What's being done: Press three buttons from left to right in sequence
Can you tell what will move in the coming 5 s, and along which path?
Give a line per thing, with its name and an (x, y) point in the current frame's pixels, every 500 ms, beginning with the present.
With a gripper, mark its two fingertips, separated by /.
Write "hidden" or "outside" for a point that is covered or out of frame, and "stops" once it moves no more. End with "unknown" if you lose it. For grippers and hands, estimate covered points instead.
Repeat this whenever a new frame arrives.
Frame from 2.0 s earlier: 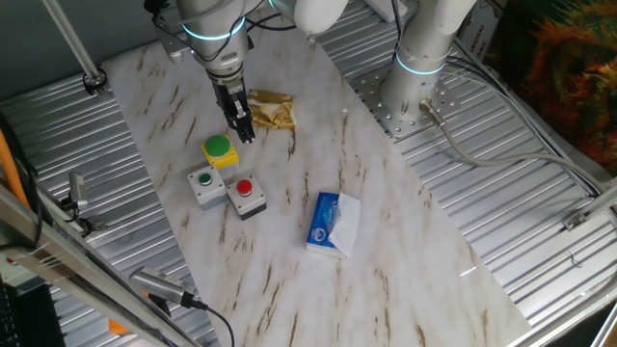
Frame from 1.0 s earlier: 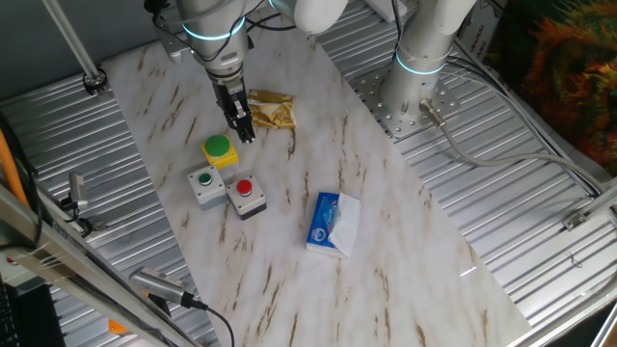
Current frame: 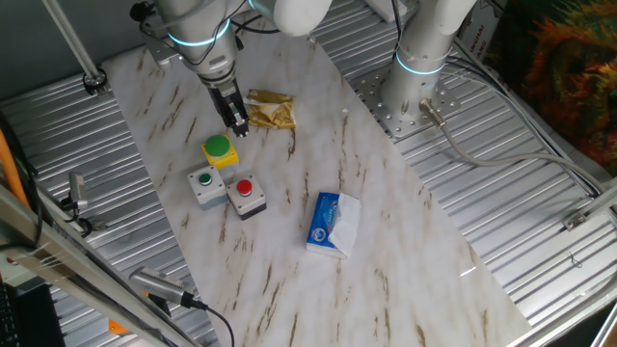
gripper: (244, 137)/(234, 122) (239, 130)/(238, 130) (239, 130)/(239, 130) (235, 133)/(235, 133) (226, 135)/(226, 135) (213, 136)/(213, 136) (212, 139)/(212, 139) stops

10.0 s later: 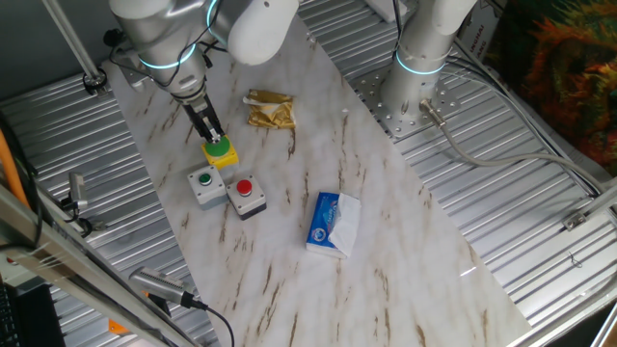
gripper: (215, 142)/(215, 142) (215, 143)/(215, 143) (215, 142)/(215, 142) (215, 145)/(215, 145) (213, 163)/(213, 163) (213, 168)/(213, 168) (213, 170)/(212, 169) (215, 175)/(208, 163) (212, 171)/(208, 164) stops

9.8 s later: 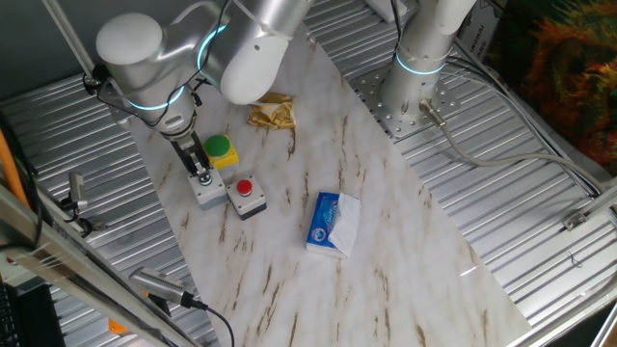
gripper: (205, 177)/(201, 171) (205, 176)/(201, 170) (203, 175)/(199, 168) (203, 173)/(200, 167) (205, 171)/(201, 165) (205, 171)/(201, 165) (205, 171)/(201, 165) (205, 171)/(201, 165) (208, 174)/(204, 168) (217, 175)/(213, 168) (229, 175)/(226, 169)

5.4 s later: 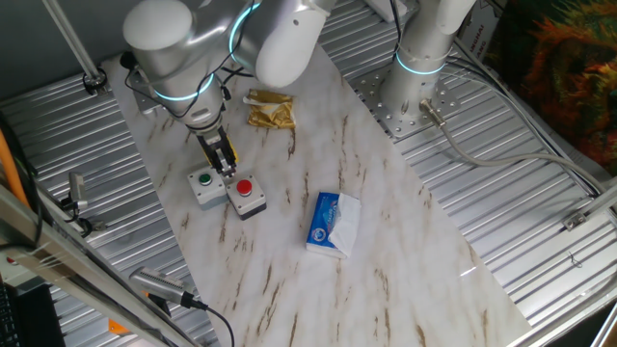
gripper: (230, 174)/(227, 168) (230, 175)/(227, 168) (230, 175)/(227, 168) (230, 175)/(227, 168) (229, 173)/(228, 170) (229, 171)/(229, 171) (229, 171)/(229, 171) (231, 176)/(231, 176) stops

